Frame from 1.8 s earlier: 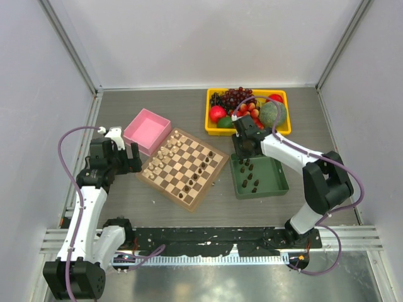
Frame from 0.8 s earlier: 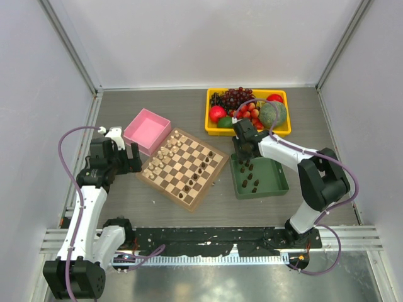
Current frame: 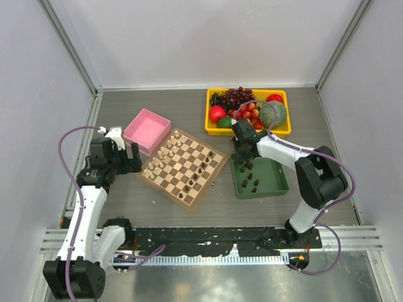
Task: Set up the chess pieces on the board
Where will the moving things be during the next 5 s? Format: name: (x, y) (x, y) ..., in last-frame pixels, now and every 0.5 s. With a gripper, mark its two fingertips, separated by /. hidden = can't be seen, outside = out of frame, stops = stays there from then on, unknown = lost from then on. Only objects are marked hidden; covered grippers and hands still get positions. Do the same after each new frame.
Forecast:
dark chess piece: (241, 162) (241, 161) (242, 157) hidden (218, 155) stops
robot's right gripper: (240, 160)/(244, 159) (241, 160)/(243, 159) (241, 155)/(244, 155) (228, 149)/(231, 148) (218, 154)/(220, 153) (217, 156)/(219, 155) (216, 156)/(220, 155) (216, 149)/(225, 145) (247, 154)/(257, 153) (249, 163)/(257, 162) (244, 165)/(252, 164)

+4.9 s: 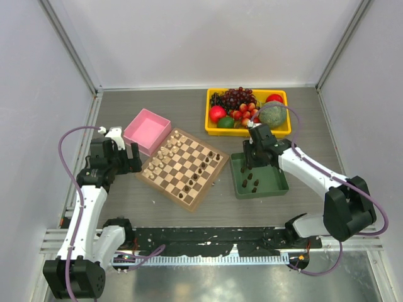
dark chess piece: (242, 169) (242, 169) (242, 169) (242, 169) (238, 165) hidden (215, 160) (213, 162) stops
robot's right gripper: (245, 164)/(252, 164) (240, 166)/(246, 166) (241, 168)/(246, 167) (241, 167)/(244, 167) (240, 165)/(241, 165) (228, 152)/(229, 152) (215, 159)/(216, 158) (214, 161)/(215, 160) (213, 161)/(215, 161) (212, 161)/(215, 160) (216, 155)/(222, 153)

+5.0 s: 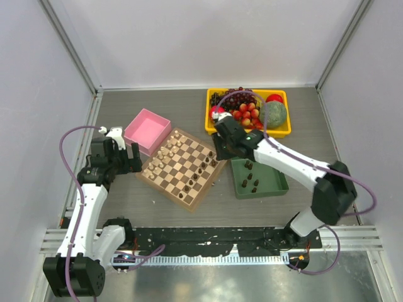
dark chess piece: (251, 167) (251, 167) (251, 167) (251, 167) (251, 167) (253, 166) (256, 165) (259, 165) hidden hidden hidden
robot's right gripper: (219, 155)/(225, 153) (248, 165)/(255, 164) (250, 166)/(255, 166) (250, 166)/(254, 166) (250, 165)/(254, 164) (253, 164)/(256, 164) (257, 164)/(259, 164) (259, 165)/(262, 164) (258, 149)/(261, 149) (225, 160)/(227, 159) (215, 170)/(217, 169)

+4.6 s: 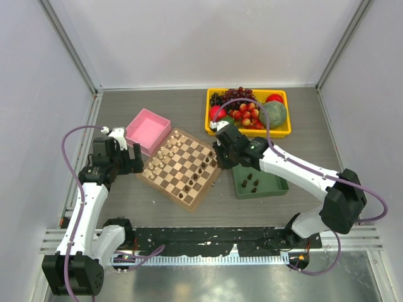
robot's right gripper: (220, 163)/(223, 162) (213, 172)/(215, 171) (210, 168)/(212, 167) (210, 168)/(213, 167) (209, 168)/(212, 166) (207, 167)/(213, 165) (241, 155)/(251, 155) (245, 163)/(255, 162) (249, 163)/(253, 163) (250, 161)/(253, 160) (247, 153)/(250, 152)

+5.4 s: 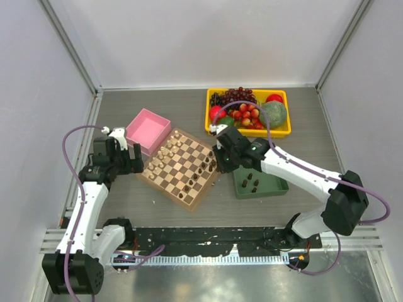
dark chess piece: (219, 169) (207, 172) stops
robot's right gripper: (220, 168)/(222, 167) (207, 172)/(210, 171) (206, 172)/(208, 171) (206, 174)/(208, 172) (206, 174)/(208, 172) (206, 174)/(209, 173) (205, 174)/(209, 172) (204, 166)/(213, 161) (239, 171)/(249, 169) (241, 183)/(250, 181) (242, 183)/(248, 182)

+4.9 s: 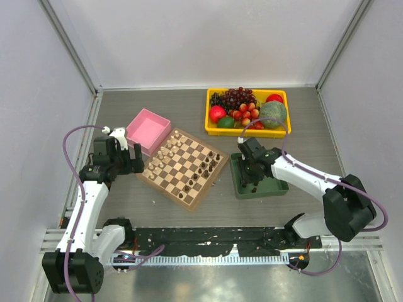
dark chess piece: (244, 184) hidden hidden hidden hidden hidden (202, 180) stops
robot's right gripper: (242, 183)/(248, 182) (243, 180)/(246, 179) (235, 164)/(239, 163) (211, 177)/(214, 175) (203, 179)/(206, 177) (200, 180)/(203, 178) (200, 180)/(203, 178) (200, 180)/(203, 178) (200, 180)/(203, 178) (200, 180)/(204, 177) (196, 177)/(202, 173)

